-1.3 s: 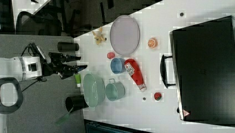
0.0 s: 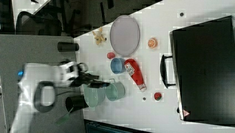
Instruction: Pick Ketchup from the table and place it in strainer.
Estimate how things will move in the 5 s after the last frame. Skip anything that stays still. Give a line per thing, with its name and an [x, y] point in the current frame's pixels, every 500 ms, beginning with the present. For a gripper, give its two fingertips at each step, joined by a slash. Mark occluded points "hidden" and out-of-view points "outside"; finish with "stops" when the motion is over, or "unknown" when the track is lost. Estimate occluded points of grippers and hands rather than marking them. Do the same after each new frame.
red ketchup bottle: [135, 73] [135, 73] [134, 73] [134, 73] [133, 72] [124, 73] [102, 74] [75, 75] [73, 85] [76, 89] [83, 87]
black robot gripper: [109, 84]/[99, 77] [121, 74]/[115, 72] [128, 72]/[124, 71] [134, 73]/[129, 72] [140, 74]/[134, 73] [132, 75]/[127, 74] [111, 76]/[105, 75] [85, 77]/[80, 77] [82, 87]/[77, 87] [83, 91]/[79, 90] [87, 90]/[82, 89]

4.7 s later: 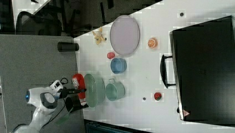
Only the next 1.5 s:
red ketchup bottle: [79, 88] [86, 87] [92, 86] [92, 86]
black robot gripper: [86, 90]/[82, 90] [88, 90]/[82, 89] [88, 89]/[80, 86] [82, 81]/[73, 73]

